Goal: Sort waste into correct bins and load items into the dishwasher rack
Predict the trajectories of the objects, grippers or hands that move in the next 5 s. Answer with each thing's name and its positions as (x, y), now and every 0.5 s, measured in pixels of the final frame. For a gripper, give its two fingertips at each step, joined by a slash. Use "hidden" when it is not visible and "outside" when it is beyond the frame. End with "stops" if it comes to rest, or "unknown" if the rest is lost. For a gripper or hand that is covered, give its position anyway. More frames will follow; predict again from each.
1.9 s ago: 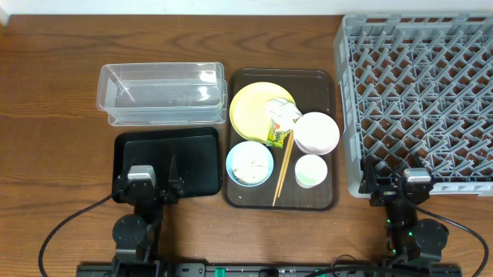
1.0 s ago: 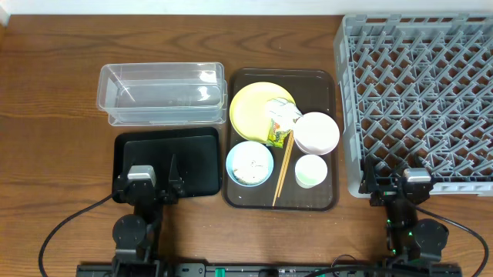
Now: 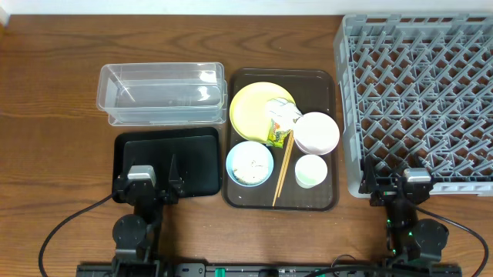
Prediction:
crumpled white napkin: (283, 112) (283, 112) (283, 112) (283, 112) (283, 112) (283, 112) (285, 114) (282, 114) (233, 96) (185, 78) (181, 81)
green snack wrapper: (278, 131) (278, 131) (278, 131) (278, 131) (278, 131) (278, 131) (278, 131) (271, 131) (228, 114) (186, 97) (190, 97)
robot's left gripper: (136, 159)/(173, 157) (137, 162)/(173, 158) (136, 160)/(172, 153) (150, 160)/(186, 153) (183, 98)/(217, 97) (252, 94)/(282, 97) (267, 116)/(291, 117) (267, 115)/(269, 115) (200, 69)/(201, 69) (171, 85)/(183, 80) (179, 94)/(197, 88)
robot's right gripper: (368, 157)/(411, 156) (369, 157)/(412, 156) (380, 141)/(424, 145) (380, 129)/(423, 134) stops

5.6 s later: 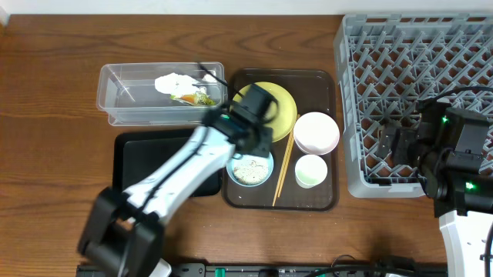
light blue bowl: (250, 164) (241, 162) (224, 157) (207, 153) (197, 152) (190, 153) (186, 153) (185, 150) (181, 146) (193, 142) (238, 144)
rice and food scraps: (250, 165) (240, 164) (222, 161) (203, 159) (187, 166) (181, 174) (181, 176) (180, 175) (180, 174) (180, 174) (178, 170)
robot's left gripper: (253, 145)/(270, 148) (268, 166)/(274, 168) (265, 163)/(266, 164) (228, 139)/(229, 139) (200, 148)/(201, 147) (187, 139)/(187, 139) (178, 136)/(177, 135) (175, 131)/(175, 130) (175, 131)/(175, 130) (199, 133)/(199, 133) (256, 144)/(257, 144)

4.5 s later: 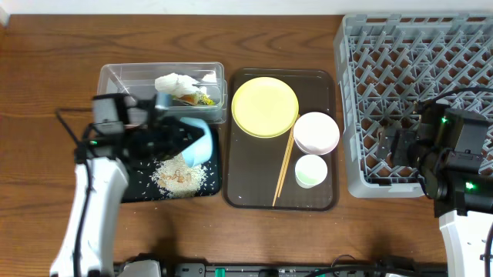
light blue bowl: (194, 142) (241, 145) (254, 156) (260, 161) stops
white cup: (310, 171) (310, 171) (310, 171) (310, 171) (309, 171) (303, 158) (294, 124) (297, 114) (302, 117) (321, 110) (340, 104)
robot's left gripper: (202, 133)/(203, 133) (259, 145)/(260, 146) (277, 164)/(281, 166) (281, 140)/(295, 145) (296, 167)/(302, 170) (281, 137)/(282, 138) (264, 104)/(265, 104) (285, 119)/(285, 119) (286, 120)/(287, 120) (282, 122)/(287, 117) (222, 126)/(236, 123)
robot's right gripper: (379, 131)/(422, 136) (379, 131)/(422, 136) (379, 131)/(422, 136) (379, 131)/(422, 136) (379, 132)/(422, 137) (376, 122)/(418, 125) (325, 127)/(347, 116) (300, 133)/(306, 112) (298, 132)/(300, 116) (300, 127)/(305, 114) (335, 118)/(354, 114)

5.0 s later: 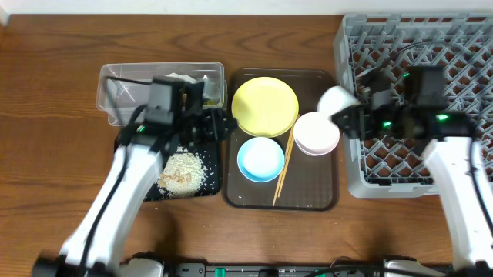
white cup: (340, 104) (413, 121) (424, 140) (421, 144) stops
pink bowl: (316, 133) (316, 133) (316, 133) (316, 133) (316, 133) (316, 133) (314, 136) (311, 141) (308, 141) (339, 61) (377, 13)
robot's left gripper: (222, 126)/(236, 123) (186, 124)/(202, 122) (184, 124)/(201, 122) (183, 128)/(202, 125) (168, 144)/(189, 141) stops
robot's right gripper: (335, 118)/(354, 114) (410, 127)/(436, 133) (417, 142)/(440, 151) (402, 137)/(440, 152) (356, 102)/(387, 105) (315, 141)/(344, 142) (320, 143)/(339, 146) (328, 148)/(334, 150) (331, 145)/(331, 145) (366, 55)/(366, 55) (422, 4)/(422, 4)

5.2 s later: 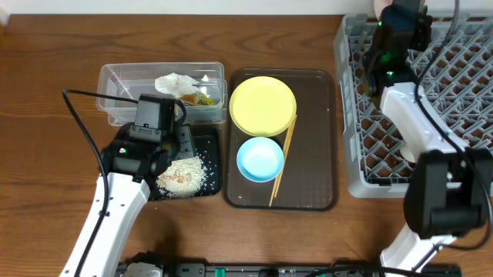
light blue bowl: (260, 159) (260, 159) (260, 159) (260, 159) (260, 159) (260, 159) (265, 149) (290, 120) (397, 9) hidden (437, 32)
pink bowl: (393, 3) (392, 19) (386, 29) (381, 38) (377, 49) (372, 60) stops
robot's right gripper: (426, 9)/(426, 9) (412, 27)/(412, 27) (405, 35)/(405, 35) (389, 48)/(396, 47) (363, 69)/(387, 64) (292, 114)/(315, 107) (278, 153)/(283, 151) (300, 114)/(300, 114) (441, 15)/(441, 15) (469, 24)/(469, 24) (454, 40)/(454, 40)

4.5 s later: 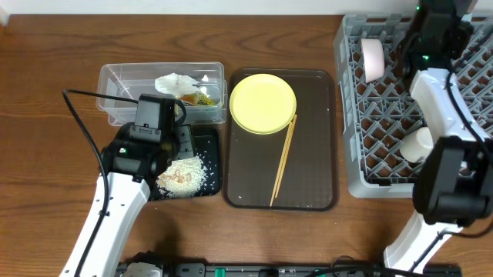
light blue bowl: hidden (437, 32) (434, 32) (431, 32) (431, 35) hidden hidden hidden hidden (401, 55) (401, 55)
wooden chopstick: (286, 155) (286, 155) (286, 155) (286, 155) (286, 155) (286, 155) (286, 155) (290, 157) (294, 158) (298, 159) (299, 160)
robot's right gripper: (469, 24)/(469, 24) (454, 40)/(454, 40) (458, 40)/(458, 40) (449, 42)/(449, 42) (449, 40)/(449, 40) (412, 61)/(421, 60) (383, 67)/(409, 65) (305, 117)/(324, 116) (282, 154)/(299, 153) (286, 157)/(303, 157) (294, 150)/(312, 150)

